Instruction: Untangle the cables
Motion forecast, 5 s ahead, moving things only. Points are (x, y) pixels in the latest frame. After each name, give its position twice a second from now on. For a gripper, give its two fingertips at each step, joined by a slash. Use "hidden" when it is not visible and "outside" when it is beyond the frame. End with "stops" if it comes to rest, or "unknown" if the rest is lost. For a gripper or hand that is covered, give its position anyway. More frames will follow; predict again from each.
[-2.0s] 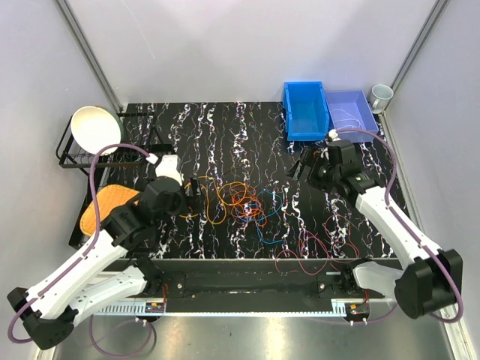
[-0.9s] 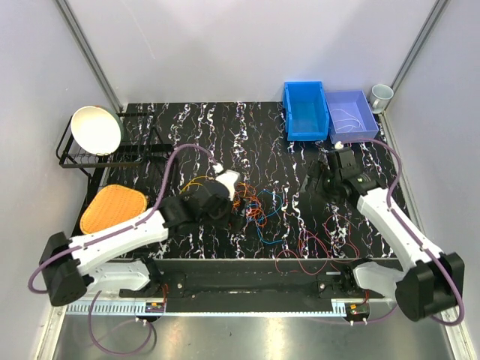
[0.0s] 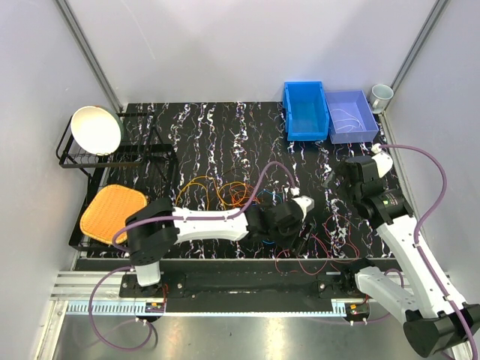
pink cable: (319, 248) (311, 239) (293, 214) (271, 192) (270, 191) (270, 190) (269, 189) (269, 187) (267, 186) (270, 182) (276, 159)
robot's left gripper: (291, 241)/(306, 251) (302, 246)/(302, 246) (268, 171)/(268, 171) (246, 147)/(246, 147) (253, 158)/(253, 158) (255, 156)/(255, 156) (255, 153)/(255, 153) (255, 153)/(255, 153) (255, 153)/(255, 153) (227, 151)/(252, 161) (185, 184)/(212, 192)
robot's right gripper: (330, 181)/(353, 195) (330, 181)/(354, 195) (327, 177)/(351, 191) (312, 168)/(334, 179) (291, 173)/(309, 175) (277, 171)/(291, 165) (261, 168)/(272, 161) (248, 169)/(259, 161) (248, 162)/(250, 161) (256, 157)/(256, 157) (275, 119)/(275, 119)

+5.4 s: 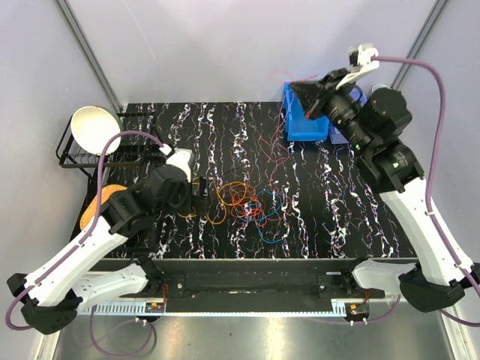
pink cable: (281, 139) (290, 90) (307, 74) (308, 72) (310, 67) (316, 51) (317, 56) (311, 79) (307, 97) (304, 109) (303, 115)
robot's left gripper: (182, 196)/(210, 201) (168, 194)/(195, 198) stops
robot's right gripper: (292, 82)/(292, 82) (309, 33)/(309, 33) outside outside outside outside (333, 9)/(333, 9) (324, 46)/(324, 46) (316, 65)/(316, 65) (307, 95)/(313, 96) (307, 88)/(326, 96)

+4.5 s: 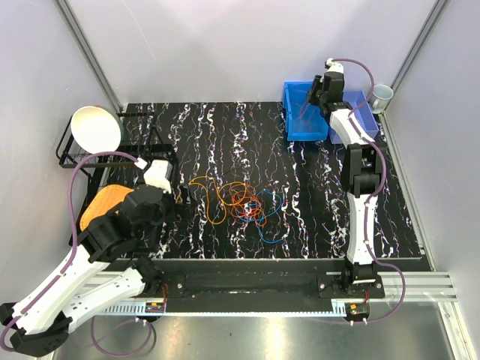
yellow cable: (211, 199) (211, 199) (211, 199) (211, 199) (211, 199) (211, 199) (212, 199) (213, 199) (215, 198) (220, 177) (223, 179)
orange cable: (247, 205) (247, 205) (247, 205) (247, 205) (247, 205) (247, 205) (247, 205) (247, 205) (246, 205) (240, 198) (235, 196)
robot's left gripper: (169, 198)/(197, 201) (169, 198)/(197, 201) (166, 199)/(195, 199) (185, 201)/(212, 201) (197, 202)/(217, 205) (202, 202)/(217, 205) (207, 198)/(219, 200) (211, 197)/(215, 198) (212, 195)/(212, 195) (210, 168)/(210, 168) (197, 146)/(197, 146)
robot's right gripper: (307, 95)/(313, 96) (307, 88)/(326, 96) (303, 120)/(322, 130) (287, 160)/(306, 168) (277, 173)/(295, 180) (273, 178)/(289, 184) (271, 180)/(287, 186) stops

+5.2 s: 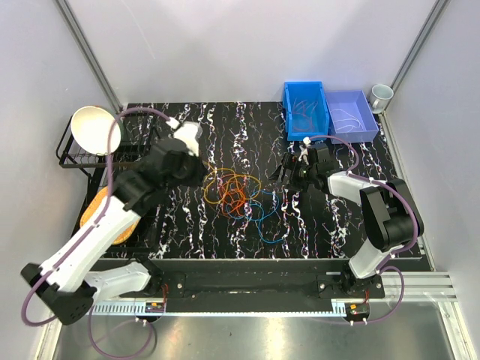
orange cable: (235, 196) (235, 196) (235, 196) (235, 196) (234, 196) (234, 196) (235, 193) (241, 186) (240, 202) (239, 207) (239, 207)
dark brown cable: (234, 193) (234, 193) (234, 193) (234, 193) (234, 193) (234, 193) (235, 188) (241, 142) (245, 154) (246, 155) (250, 155)
robot's left gripper: (206, 171)/(206, 171) (212, 169)/(212, 169) (212, 169)/(212, 169) (211, 169)/(211, 169) (207, 165)/(207, 165) (203, 163)/(203, 163) (201, 164)/(201, 164) (206, 171)/(210, 172) (210, 182)/(229, 185) (222, 197)/(241, 201) (226, 195)/(245, 198)
robot's right gripper: (269, 180)/(285, 186) (261, 184)/(275, 185) (244, 177)/(256, 175) (240, 181)/(247, 180) (239, 184)/(242, 183) (239, 185)/(241, 184) (240, 173)/(240, 173) (261, 100)/(261, 100) (252, 123)/(252, 123) (257, 120)/(257, 120) (263, 121)/(263, 121)

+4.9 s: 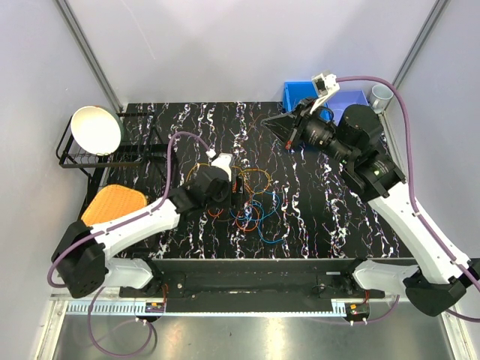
orange cable: (239, 207) (239, 206) (244, 205) (249, 203) (254, 198) (231, 191) (226, 196) (229, 202) stops
dark brown cable: (249, 155) (255, 153) (283, 145) (301, 142) (312, 139) (344, 129) (355, 130) (348, 146) (315, 195) (311, 207) (307, 214)
robot's left gripper: (226, 196)/(245, 199) (238, 190)/(238, 190) (213, 184)/(213, 184) (239, 194)/(260, 202) (268, 192)/(268, 192) (220, 179)/(220, 179) (207, 185)/(228, 185) (222, 180)/(247, 184) (236, 183)/(258, 189) (246, 192)/(266, 200) (250, 198)/(269, 206)
robot's right gripper: (263, 121)/(263, 121) (269, 122)/(269, 122) (313, 98)/(313, 98) (331, 95)/(331, 95) (338, 98)/(338, 98) (374, 95)/(374, 95) (396, 92)/(396, 92) (367, 103)/(367, 103) (330, 152)/(330, 152) (320, 174)/(320, 174) (309, 189)/(309, 189)

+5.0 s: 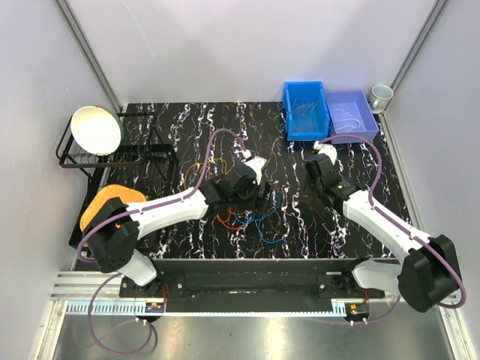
dark brown cable: (307, 214) (307, 216) (307, 217) (307, 217) (307, 217) (306, 216) (299, 208) (305, 188) (316, 171) (317, 179) (318, 193)
robot's left gripper: (250, 198)/(269, 206) (228, 196)/(250, 204) (187, 199)/(213, 207) (182, 200)/(208, 207) (181, 199)/(207, 207) (181, 199)/(207, 206) (181, 199)/(207, 206) (178, 199)/(204, 206) (167, 201)/(194, 205) stops
robot's right gripper: (310, 188)/(310, 188) (298, 198)/(311, 199) (299, 201)/(319, 202) (299, 200)/(317, 201) (300, 201)/(312, 202) (299, 203)/(311, 204) (304, 202)/(304, 202) (303, 175)/(303, 175) (319, 139)/(319, 139) (335, 107)/(335, 107) (335, 176)/(335, 176)

